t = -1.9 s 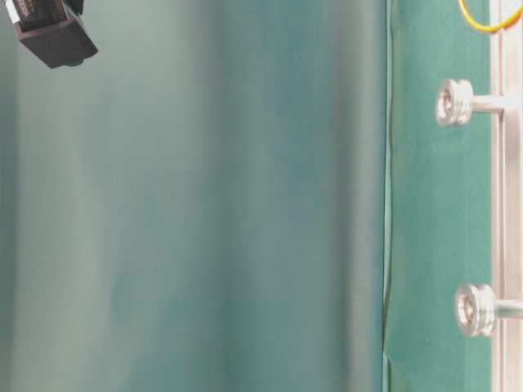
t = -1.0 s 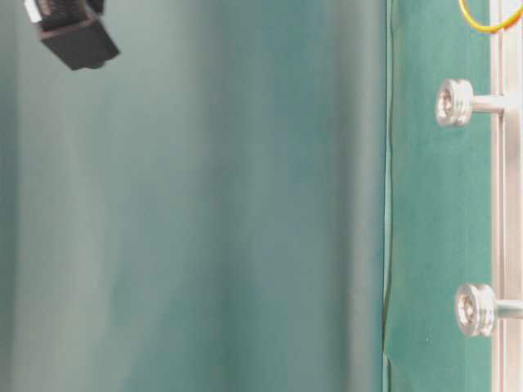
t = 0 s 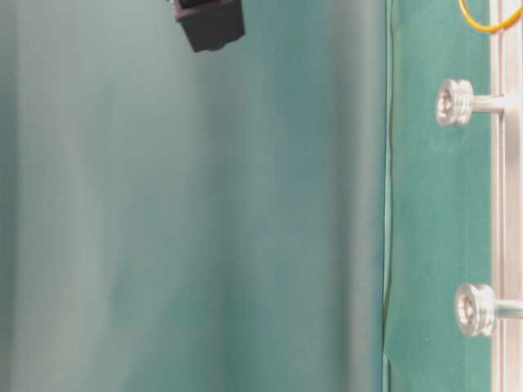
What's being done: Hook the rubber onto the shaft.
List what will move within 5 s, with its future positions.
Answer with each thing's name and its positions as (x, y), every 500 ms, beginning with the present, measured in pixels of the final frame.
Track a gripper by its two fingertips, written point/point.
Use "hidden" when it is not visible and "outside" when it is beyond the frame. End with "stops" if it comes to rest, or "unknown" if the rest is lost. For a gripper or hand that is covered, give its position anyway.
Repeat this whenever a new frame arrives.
orange rubber ring: (490, 10) (490, 10) (493, 7) (495, 5) (492, 4) (477, 3) (409, 3) (385, 2) (378, 15) (370, 27) (363, 61)

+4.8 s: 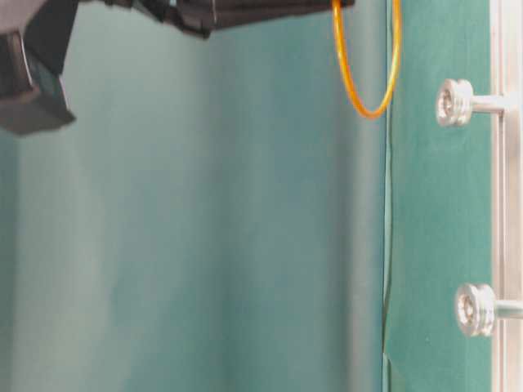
orange rubber ring: (366, 34) (360, 79) (361, 89) (374, 88) (389, 86) (403, 84) (413, 85) (422, 81) (432, 75) (440, 77) (442, 96)
black robot gripper: (354, 0)/(352, 4) (350, 53)/(346, 66) (353, 66)/(349, 80) (369, 65)/(365, 79) (386, 63)/(382, 77) (402, 60)/(399, 75) (415, 58)/(410, 74) (428, 49)/(423, 66) (447, 36)/(442, 54) (463, 28)/(458, 47) (463, 79)/(459, 89)

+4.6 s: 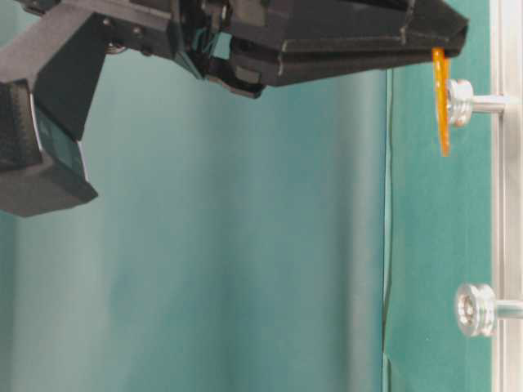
orange rubber ring: (441, 78) (443, 102) (444, 126) (445, 154) (440, 162) (432, 168) (417, 174) (423, 184) (429, 195) (439, 204) (448, 209)
black robot gripper: (467, 26)/(461, 46) (462, 97)/(458, 103) (458, 167)/(455, 160) (454, 228)/(456, 218) (439, 246)/(444, 234) (414, 263)/(418, 253) (394, 261)/(398, 252) (404, 290)/(408, 281) (415, 320)/(419, 310) (435, 339)/(440, 329) (453, 349)/(457, 340)

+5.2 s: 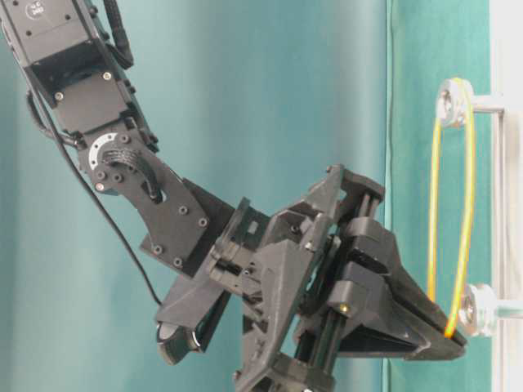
orange rubber ring: (452, 211) (457, 213) (463, 215) (472, 213) (478, 212) (472, 212) stops
black robot gripper: (461, 353)/(465, 343) (475, 361)/(480, 351) (491, 362)/(494, 352) (509, 337)/(511, 326) (521, 304)/(521, 293) (515, 265)/(519, 255) (511, 253)/(515, 243) (506, 260)/(505, 213) (494, 267)/(490, 198) (406, 257)/(415, 194) (315, 236)/(337, 179)

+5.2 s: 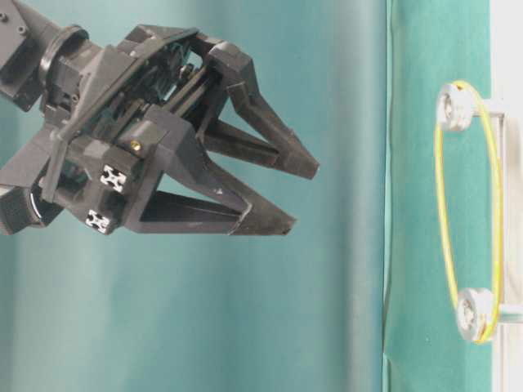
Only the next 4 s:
black robot gripper: (291, 226)/(315, 171) (296, 218)/(306, 189) (300, 199)/(298, 201) (291, 178)/(288, 180) (260, 110)/(255, 119) (235, 70)/(229, 87) (233, 52)/(228, 72) (231, 35)/(227, 59) (232, 35)/(228, 59)

